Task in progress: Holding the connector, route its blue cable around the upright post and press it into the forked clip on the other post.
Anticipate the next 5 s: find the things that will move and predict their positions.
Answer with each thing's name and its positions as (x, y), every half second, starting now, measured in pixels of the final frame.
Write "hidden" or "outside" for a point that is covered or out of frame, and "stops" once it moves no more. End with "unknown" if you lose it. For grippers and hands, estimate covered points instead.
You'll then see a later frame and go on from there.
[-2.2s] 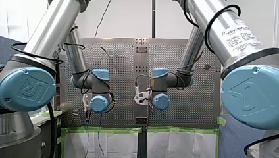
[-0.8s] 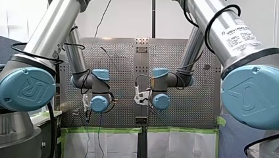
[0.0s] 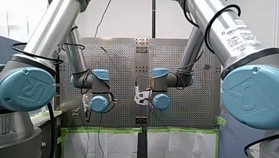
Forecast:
robot's left gripper: (110, 96) (110, 96) (110, 96) (110, 96) (110, 96) (110, 96) (110, 96) (109, 97) (102, 106) (104, 103) (106, 94)
robot's right gripper: (150, 93) (150, 93) (150, 93) (150, 93) (150, 93) (150, 93) (149, 93) (149, 93) (140, 99) (142, 98) (143, 83)

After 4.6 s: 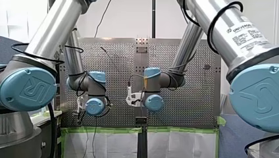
blue cable with connector: (96, 126) (99, 118) (100, 111) (102, 105) (102, 99) (96, 93) (94, 90) (94, 91) (94, 93) (96, 96) (99, 97)
robot's left gripper: (105, 100) (106, 92) (108, 81) (108, 66) (103, 49) (96, 32) (93, 26) (91, 32) (89, 42) (94, 51) (94, 54)
robot's right gripper: (142, 96) (143, 79) (142, 63) (142, 47) (140, 38) (137, 40) (137, 38) (135, 41) (137, 41) (138, 45) (138, 50)

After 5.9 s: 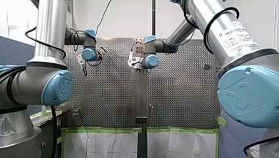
blue cable with connector: (105, 100) (108, 101) (110, 103) (110, 102) (110, 101) (110, 99) (111, 98) (111, 97) stops
robot's left gripper: (98, 57) (100, 61) (100, 61) stops
robot's right gripper: (138, 66) (144, 72) (157, 84) (164, 91) (168, 100) (174, 117) (175, 129) (173, 134) (173, 142) (173, 138) (176, 131)

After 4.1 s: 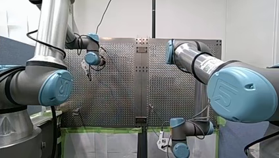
blue cable with connector: (112, 97) (112, 97) (113, 96) (114, 94) (114, 93) stops
robot's left gripper: (102, 62) (102, 62) (102, 62) (102, 62) (102, 62) (101, 62) (100, 64) (93, 66) (90, 54) (90, 34) (97, 22)
robot's right gripper: (174, 143) (173, 136) (177, 131) (181, 116) (177, 111) (178, 116) stops

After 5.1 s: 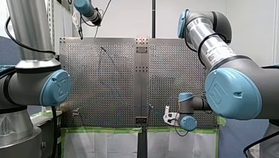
robot's left gripper: (98, 22) (99, 23) (100, 34) (100, 36) (96, 39) (97, 39) (93, 39) (93, 39) (94, 38) (95, 35) (103, 37)

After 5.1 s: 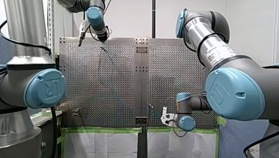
robot's left gripper: (104, 39) (111, 51) (112, 56) (108, 55) (107, 54) (106, 56) (107, 56) (104, 55) (103, 56) (105, 64) (106, 74)

